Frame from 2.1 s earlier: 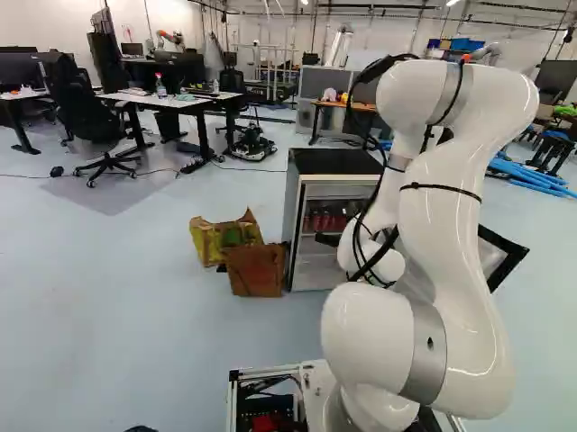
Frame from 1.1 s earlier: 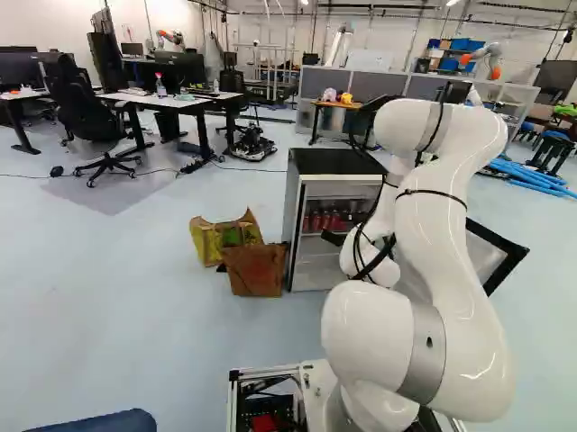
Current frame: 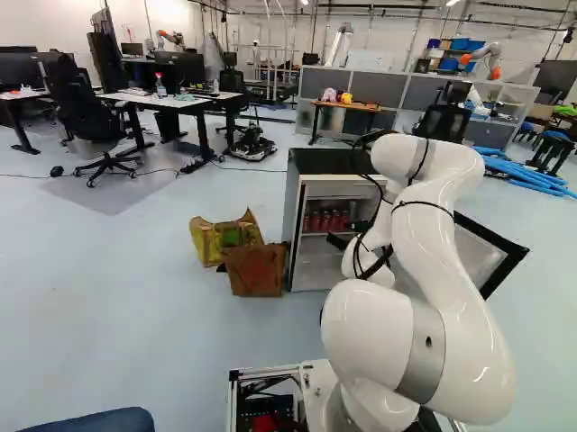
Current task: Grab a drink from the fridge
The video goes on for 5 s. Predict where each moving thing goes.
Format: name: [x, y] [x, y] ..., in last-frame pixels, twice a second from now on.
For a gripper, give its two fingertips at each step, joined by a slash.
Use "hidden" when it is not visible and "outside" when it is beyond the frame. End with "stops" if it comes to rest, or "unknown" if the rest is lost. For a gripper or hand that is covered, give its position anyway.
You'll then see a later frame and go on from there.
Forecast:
robot's right gripper: [329, 231]/[355, 234] [326, 228]/[352, 230] [324, 225]/[350, 228] [327, 224]/[353, 227] [330, 223]/[357, 228] [333, 223]/[360, 228] [335, 223]/[357, 227] stops

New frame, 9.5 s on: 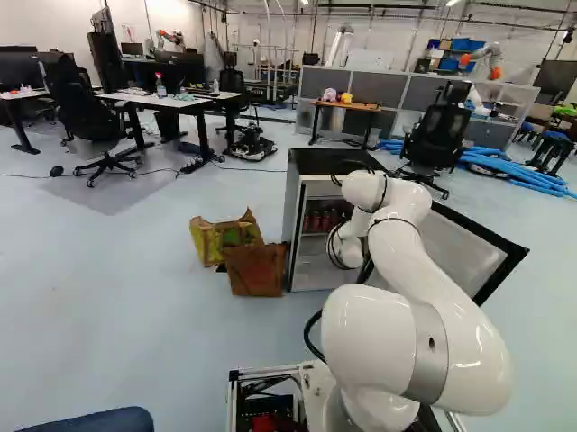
robot's right gripper: [345, 216]/[354, 218] [346, 219]/[355, 221] [347, 221]/[357, 223] [348, 221]/[358, 224] [348, 222]/[359, 224] [348, 219]/[359, 222] [349, 216]/[361, 219] [350, 218]/[361, 220] [349, 220]/[361, 223] [350, 218]/[362, 221] [352, 211]/[365, 213]

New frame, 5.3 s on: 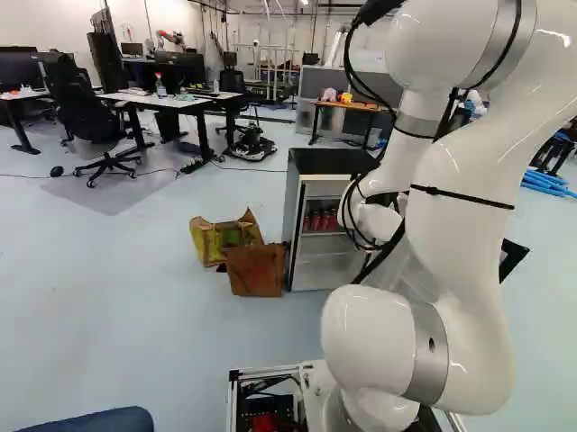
robot's right gripper: [353, 206]/[366, 209] [354, 203]/[367, 206] [355, 195]/[368, 197] [356, 187]/[369, 190] [356, 181]/[369, 183] [356, 174]/[369, 176] [354, 167]/[367, 169] [352, 160]/[364, 161] [347, 160]/[360, 162] [344, 158]/[356, 159] [340, 156]/[351, 157]

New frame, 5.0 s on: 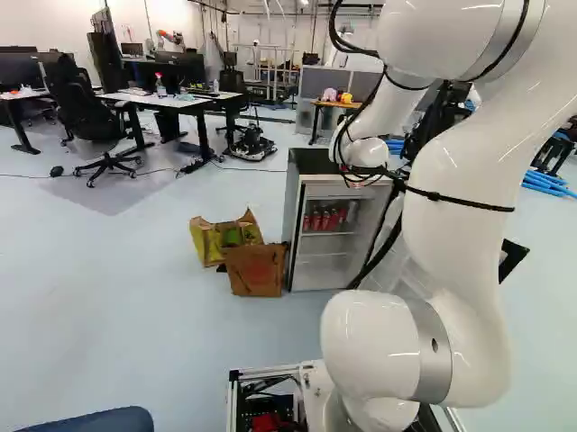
robot's right gripper: [340, 156]/[351, 157] [336, 155]/[347, 156] [332, 155]/[343, 156] [331, 156]/[342, 157] [331, 156]/[342, 157] [331, 156]/[343, 157] [323, 155]/[353, 158] [326, 159]/[357, 162] [333, 160]/[366, 164] [348, 156]/[382, 161] [363, 157]/[400, 164]

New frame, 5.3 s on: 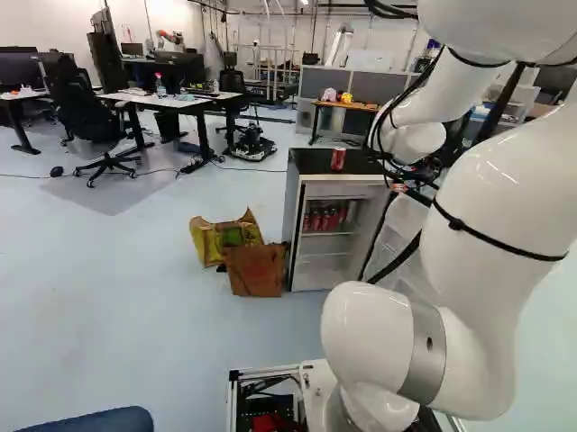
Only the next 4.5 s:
robot's right gripper: [373, 160]/[410, 168] [388, 164]/[428, 175] [402, 168]/[444, 182] [415, 170]/[458, 187] [426, 174]/[470, 192] [438, 175]/[482, 194] [446, 179]/[490, 199] [449, 180]/[492, 200] [447, 186]/[488, 206] [444, 194]/[482, 213]

